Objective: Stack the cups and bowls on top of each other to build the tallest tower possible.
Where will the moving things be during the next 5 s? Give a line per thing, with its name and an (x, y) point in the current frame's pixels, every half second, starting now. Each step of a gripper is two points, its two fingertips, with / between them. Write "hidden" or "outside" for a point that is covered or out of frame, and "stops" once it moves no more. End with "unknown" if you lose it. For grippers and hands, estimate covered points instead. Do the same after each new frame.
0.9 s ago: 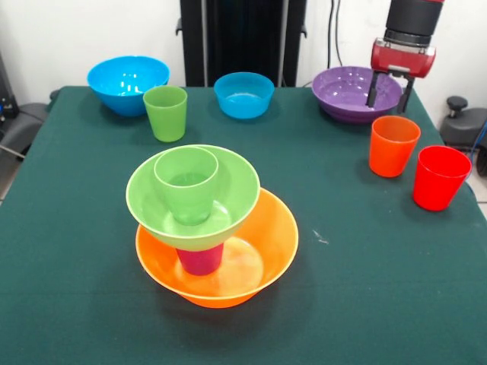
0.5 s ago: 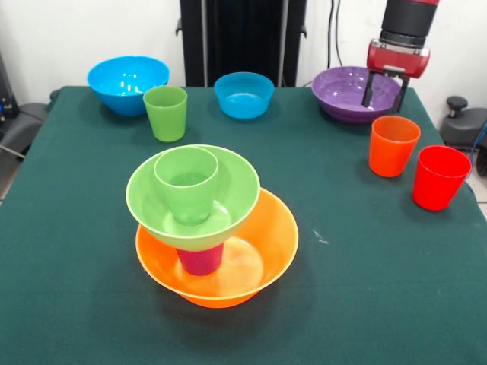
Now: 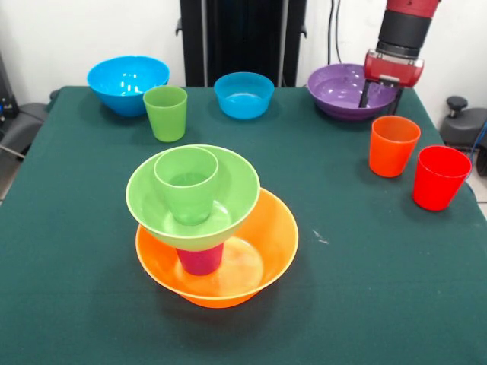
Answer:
purple bowl: (353, 92) (349, 91) (339, 96) (329, 100) (317, 106) (299, 99) (301, 93) (307, 78) (289, 73) (258, 50) (216, 37)
gripper: (388, 121)/(367, 115) (382, 124)/(363, 119) (371, 123)/(364, 121) (366, 121)/(361, 119) (349, 109)/(349, 109) (334, 105)/(334, 105) (339, 99)/(339, 99) (343, 87)/(343, 87) (323, 83)/(323, 83) (299, 66)/(299, 66) (260, 56)/(260, 56)

